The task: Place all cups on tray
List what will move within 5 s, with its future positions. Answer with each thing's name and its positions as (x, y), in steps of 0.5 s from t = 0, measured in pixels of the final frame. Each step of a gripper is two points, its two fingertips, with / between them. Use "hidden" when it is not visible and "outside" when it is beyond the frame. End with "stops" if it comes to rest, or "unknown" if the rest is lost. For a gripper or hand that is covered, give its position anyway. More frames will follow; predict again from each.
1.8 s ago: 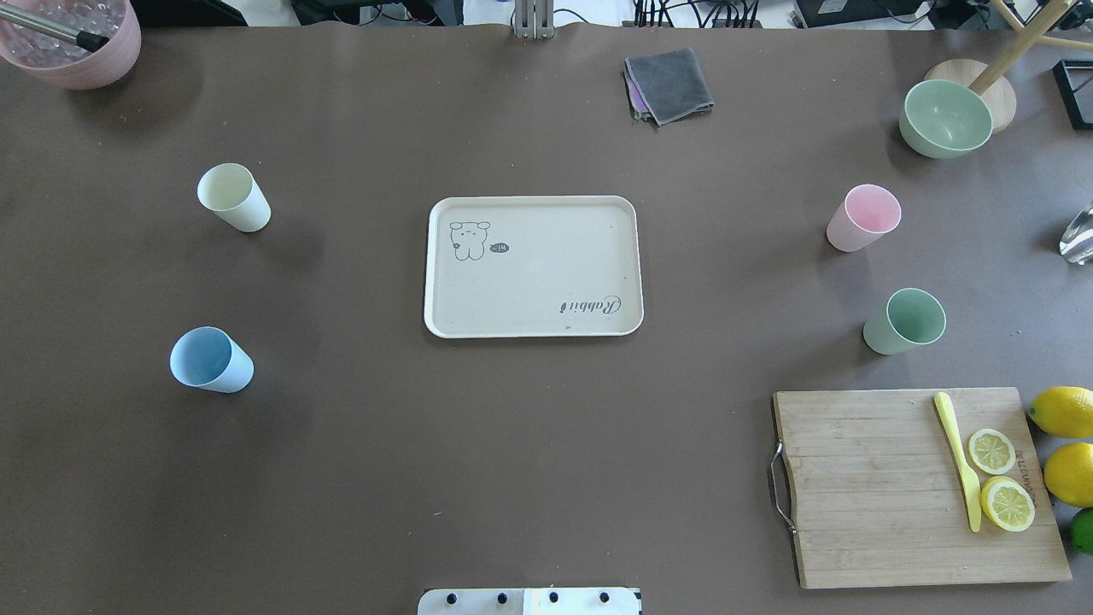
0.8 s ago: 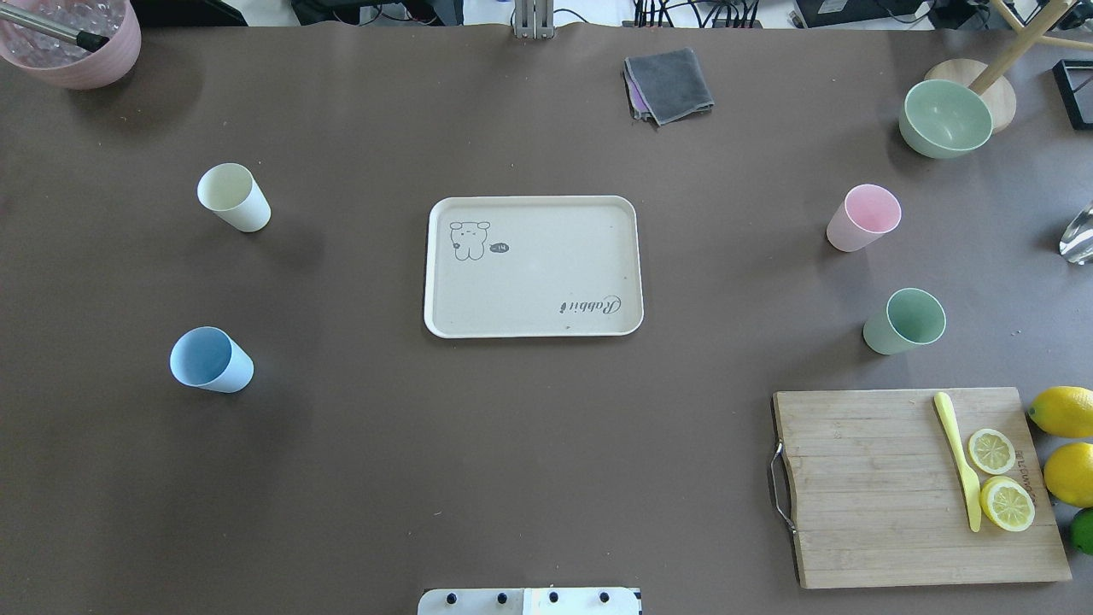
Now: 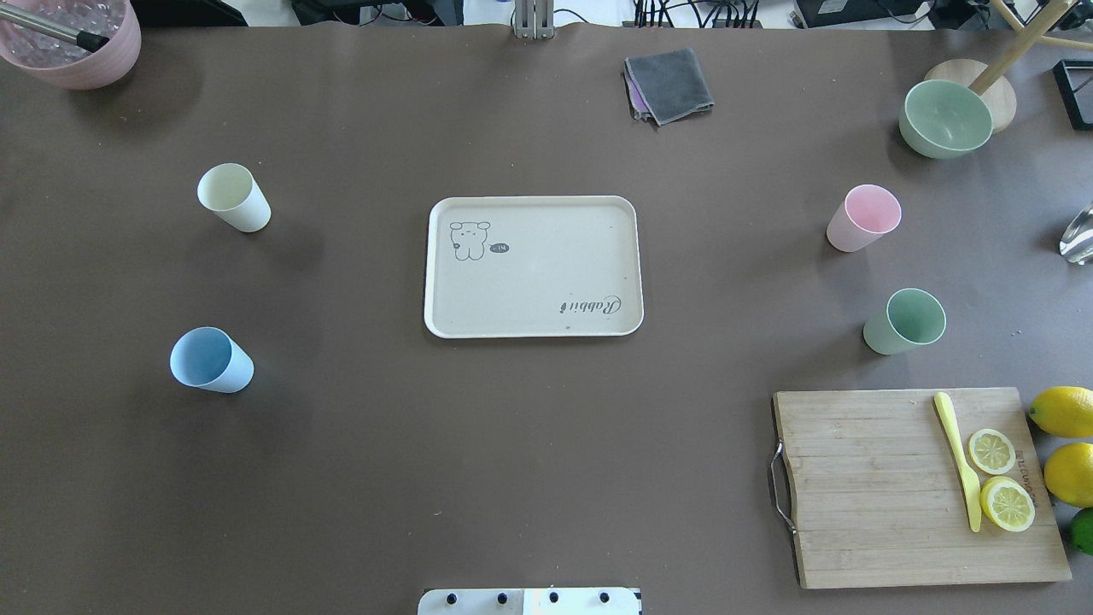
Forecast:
blue cup: (212, 360) (212, 360) (212, 360) (212, 360) (212, 360) (212, 360) (214, 361) (235, 355) (347, 299) (442, 253) (456, 266)
robot's left gripper: outside outside outside/(41, 245) (102, 284)/(155, 290) (151, 318)/(201, 326) (160, 342)/(205, 352) (191, 358)/(199, 360) (224, 351)/(226, 352) (357, 287)/(359, 287) (426, 253)/(428, 253) (445, 282)/(448, 282)
robot's right gripper: outside (1088, 177)/outside (968, 191)/(1033, 194) (940, 204)/(1006, 206) (941, 207)/(1006, 208) (941, 207)/(1007, 209) (942, 208)/(1007, 210) (942, 209)/(1008, 210) (942, 210)/(1007, 211) stops

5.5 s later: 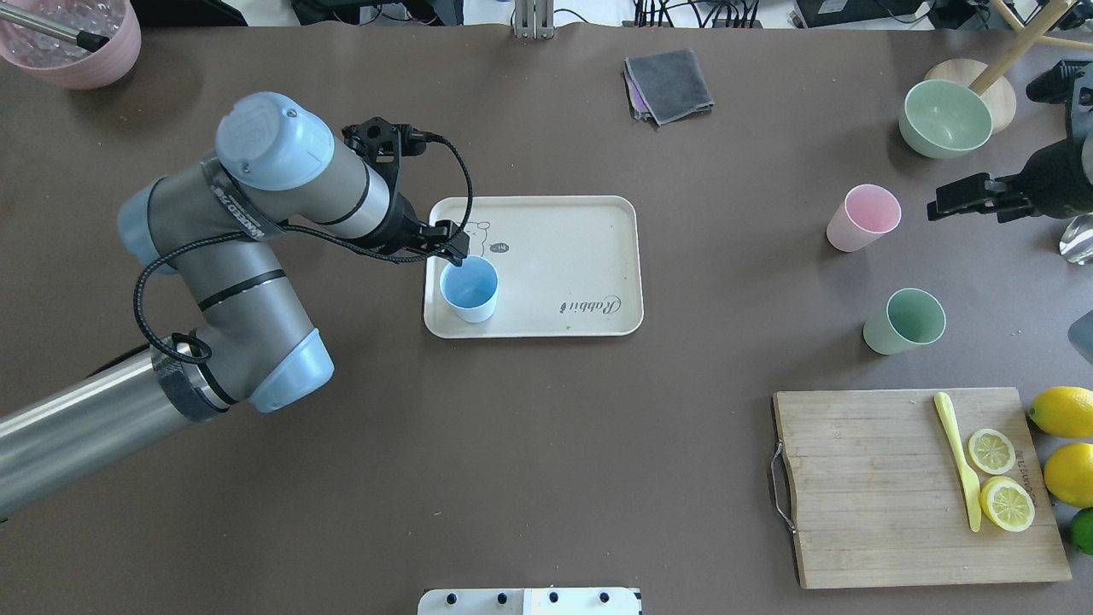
cream cup: hidden (234, 196) (234, 196) (234, 196) (235, 197) (241, 202) (264, 184) (359, 185) (436, 206) (471, 222) (471, 222)
robot's left gripper: (402, 255)/(451, 257) (249, 165)/(309, 173) (173, 144)/(230, 162) (173, 160)/(226, 178) (188, 188)/(238, 208) (224, 208)/(242, 216) (251, 183)/(253, 184) (340, 187)/(342, 187) (436, 216)/(438, 216) (438, 217)/(465, 217) (371, 170)/(433, 169)
robot's right gripper: (932, 212)/(998, 214) (930, 214)/(995, 215) (928, 216)/(993, 217) (927, 217)/(992, 218) (926, 217)/(991, 218) (926, 217)/(991, 218) (926, 217)/(991, 218) (926, 217)/(991, 218) (918, 226)/(983, 225) (915, 229)/(980, 228) (915, 239)/(980, 237)

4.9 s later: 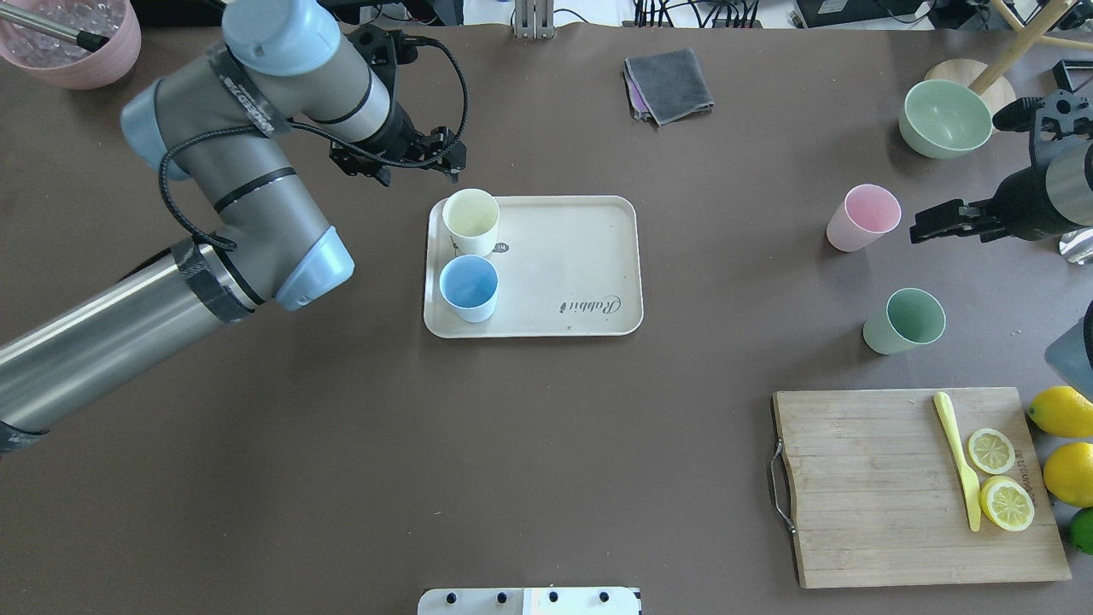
green cup: (905, 321) (905, 321) (905, 321) (905, 321) (887, 311) (767, 280) (634, 264) (601, 276) stops
robot's left gripper: (385, 178)/(447, 176) (191, 112)/(257, 122) (151, 107)/(217, 121) (151, 108)/(217, 122) (154, 111)/(220, 124) (157, 114)/(223, 127) (162, 118)/(227, 131) (168, 123)/(233, 136) (167, 132)/(231, 146) (177, 177)/(233, 193) (181, 177)/(236, 195)
robot's right gripper: (915, 236)/(980, 235) (923, 284)/(988, 281) (912, 319)/(974, 312) (899, 311)/(943, 306) (902, 305)/(906, 305) (786, 265)/(789, 265) (644, 262)/(647, 262) (612, 267)/(635, 271) (647, 211)/(711, 219) (817, 154)/(885, 146) (878, 175)/(938, 162)

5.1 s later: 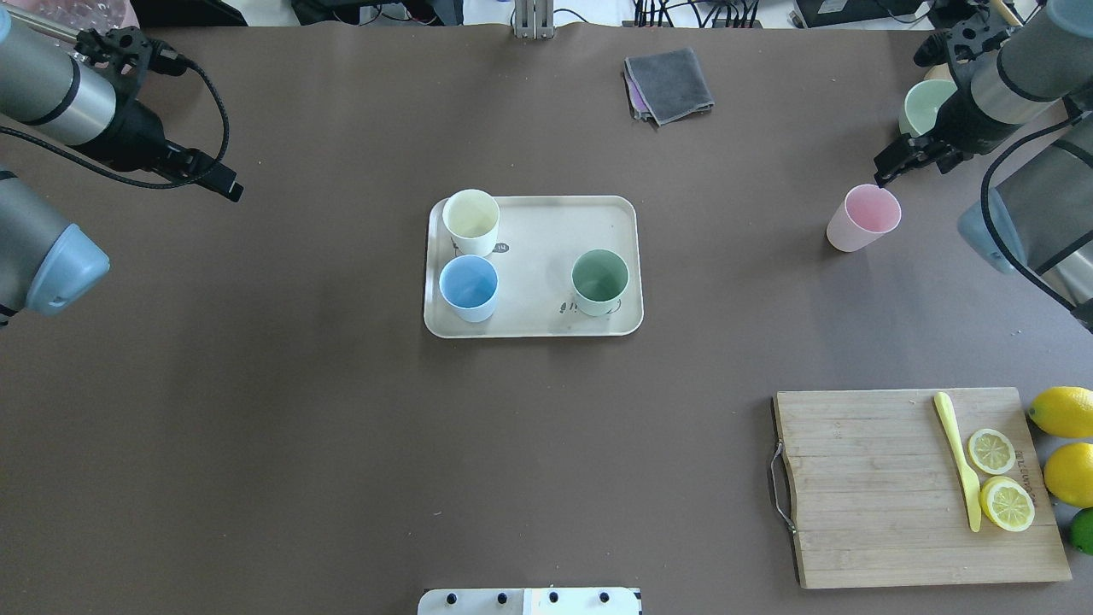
pink cup: (864, 217) (864, 217) (858, 217) (802, 219) (705, 223) (607, 226) (587, 229) stops
robot's left gripper: (181, 177)/(236, 194) (182, 176)/(236, 193) (182, 175)/(236, 193) (179, 178)/(233, 196) (174, 182)/(228, 200) (161, 194)/(213, 213) (155, 199)/(206, 219) (111, 218)/(164, 236) outside outside outside
robot's right gripper: (881, 180)/(939, 167) (868, 202)/(923, 191) (856, 220)/(896, 211) (847, 205)/(850, 205) (711, 201)/(714, 202) (617, 225)/(620, 225) (602, 222)/(627, 227) (617, 167)/(680, 175) (798, 127)/(867, 121) (1010, 154)/(1079, 139) outside

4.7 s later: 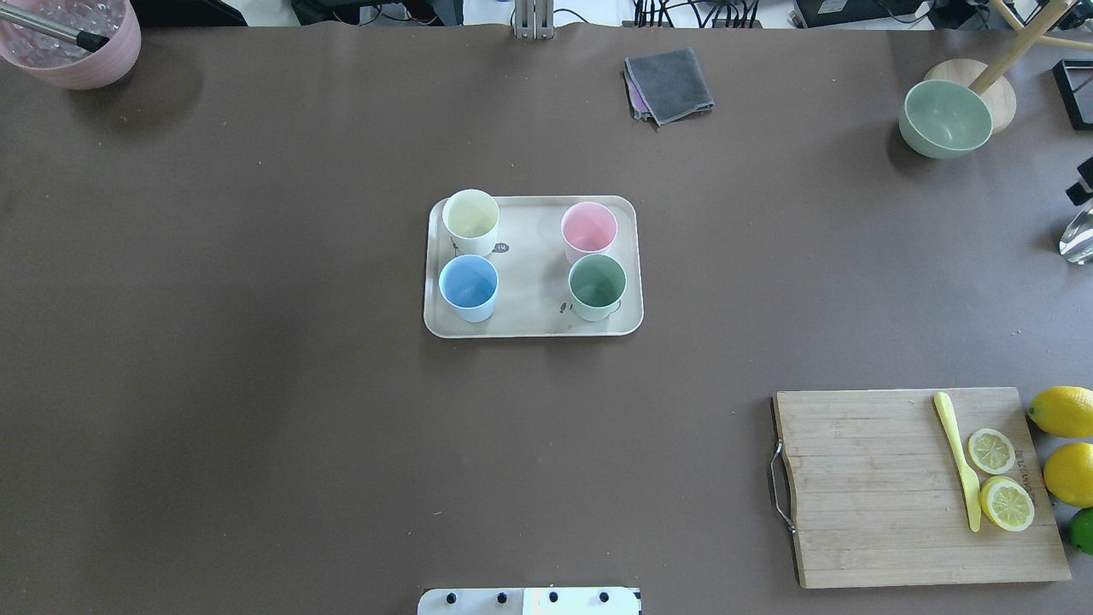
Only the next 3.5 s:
robot's right gripper: (1071, 197)/outside outside outside outside outside stops

